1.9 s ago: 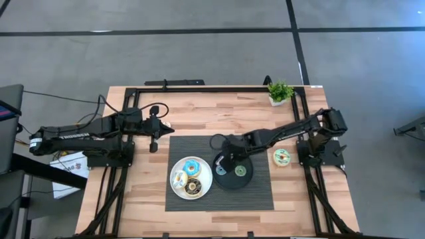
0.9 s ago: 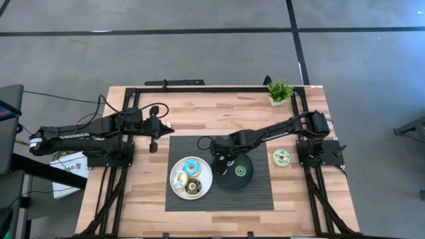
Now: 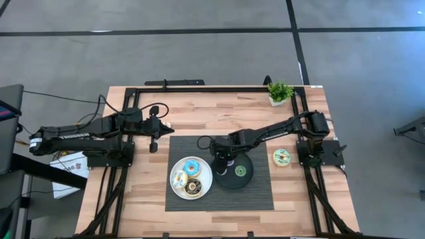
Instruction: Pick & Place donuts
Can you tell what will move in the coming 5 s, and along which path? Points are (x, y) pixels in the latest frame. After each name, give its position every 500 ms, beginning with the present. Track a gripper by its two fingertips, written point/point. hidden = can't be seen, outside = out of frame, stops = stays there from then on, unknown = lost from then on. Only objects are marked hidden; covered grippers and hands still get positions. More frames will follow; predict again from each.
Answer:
small purple donut: (222, 163) hidden hidden hidden (232, 175) stops
robot's right gripper: (219, 163)/(224, 156) (220, 162)/(223, 157) (221, 162)/(223, 158) (227, 165)/(230, 160) (231, 174)/(233, 170) (237, 181)/(240, 171) (240, 170)/(245, 159) (249, 169)/(252, 162) (249, 163)/(250, 161) (246, 164)/(246, 164) (276, 149)/(276, 149)

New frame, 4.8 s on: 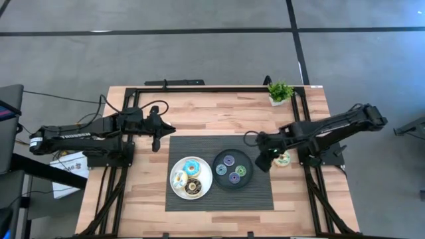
large mint-frosted donut: (282, 157) (282, 157) (282, 157) (282, 157) (281, 157) hidden hidden hidden (221, 153) (202, 168) (200, 175)
robot's right gripper: (260, 159)/(260, 159) (282, 147)/(283, 143) (283, 152)/(285, 142) (283, 154)/(285, 144) (284, 156)/(285, 146) (279, 158)/(280, 148) (278, 155)/(279, 149) (269, 150)/(270, 147) (232, 146)/(233, 143) (202, 164)/(202, 161) (203, 173)/(204, 170)

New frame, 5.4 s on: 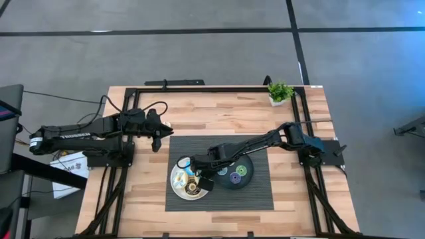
robot's left gripper: (173, 130)/(174, 132) (173, 130)/(174, 132) (173, 130)/(174, 132) (173, 130)/(174, 132) (173, 130)/(174, 132) (173, 123)/(174, 125) (166, 116)/(173, 120) (163, 115)/(171, 121) (162, 123)/(171, 127) stops
robot's right gripper: (205, 175)/(205, 172) (204, 175)/(206, 169) (204, 175)/(207, 166) (211, 159)/(212, 157) (237, 145)/(237, 145) (243, 136)/(243, 136) (237, 123)/(237, 123) (237, 124)/(237, 124) (241, 129)/(241, 129) stops

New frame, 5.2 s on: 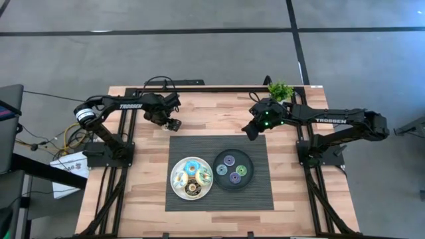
small cream donut: (166, 126) (166, 126) (167, 124) (186, 127) (205, 129) (219, 141) (232, 155) (234, 160) (232, 165) stops
robot's left gripper: (163, 125)/(171, 129) (163, 125)/(171, 129) (165, 123)/(173, 127) (181, 121)/(187, 126) (208, 121)/(210, 131) (221, 137)/(223, 146) (233, 149)/(235, 158) (231, 156)/(233, 164) (230, 164)/(233, 172) stops
robot's right gripper: (242, 130)/(242, 130) (242, 130)/(242, 130) (242, 130)/(242, 130) (242, 130)/(242, 130) (242, 130)/(242, 130) (247, 130)/(247, 130) (259, 139)/(259, 139) (263, 141)/(263, 141) stops

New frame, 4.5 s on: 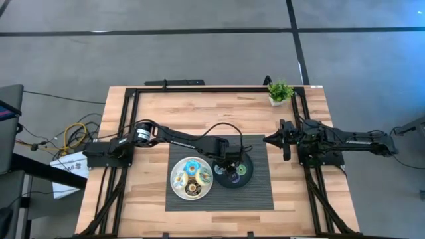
robot's left gripper: (229, 163)/(232, 171) (228, 162)/(233, 172) (228, 160)/(233, 171) (228, 155)/(233, 167) (229, 155)/(233, 166) (229, 156)/(233, 168) (229, 153)/(234, 164) (240, 151)/(240, 152) (222, 156)/(222, 156) (185, 155)/(185, 155) (160, 149)/(160, 149)
robot's right gripper: (263, 140)/(263, 140) (263, 140)/(263, 140) (263, 140)/(263, 140) (263, 141)/(263, 141) (268, 140)/(268, 140) (265, 135)/(265, 135) (265, 130)/(265, 130) stops

